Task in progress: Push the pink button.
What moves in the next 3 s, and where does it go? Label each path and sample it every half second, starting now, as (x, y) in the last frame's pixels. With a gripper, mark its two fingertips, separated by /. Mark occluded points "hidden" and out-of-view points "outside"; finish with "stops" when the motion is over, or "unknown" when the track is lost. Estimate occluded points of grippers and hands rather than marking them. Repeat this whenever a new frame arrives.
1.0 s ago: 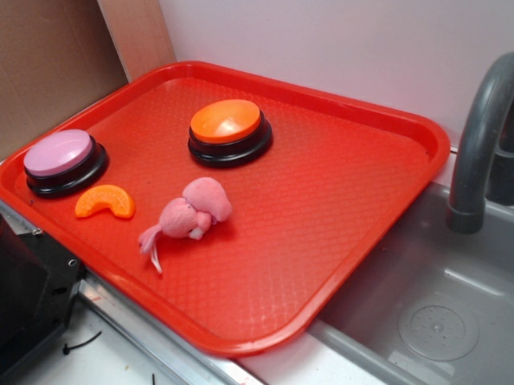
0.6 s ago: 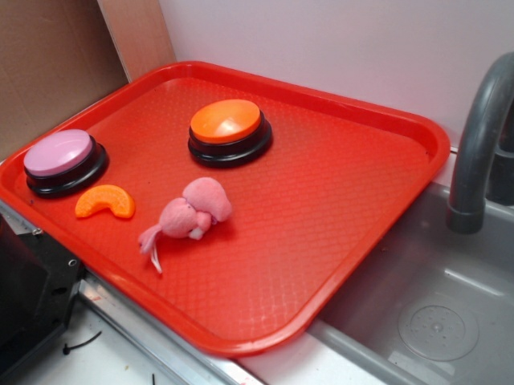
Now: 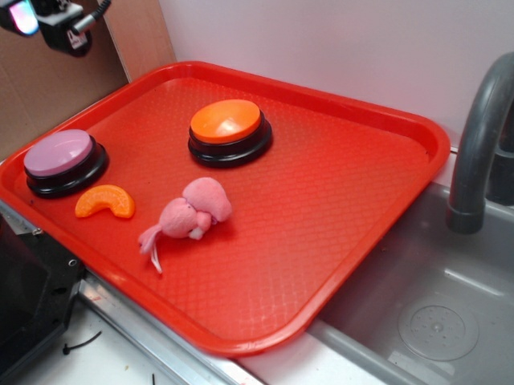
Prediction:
robot's right gripper: (36, 37)/(79, 52) (65, 102)/(105, 120) (57, 127)/(101, 142) (64, 133)/(108, 150) (56, 118)/(101, 133) (50, 98)/(97, 111) (43, 73)/(92, 85)

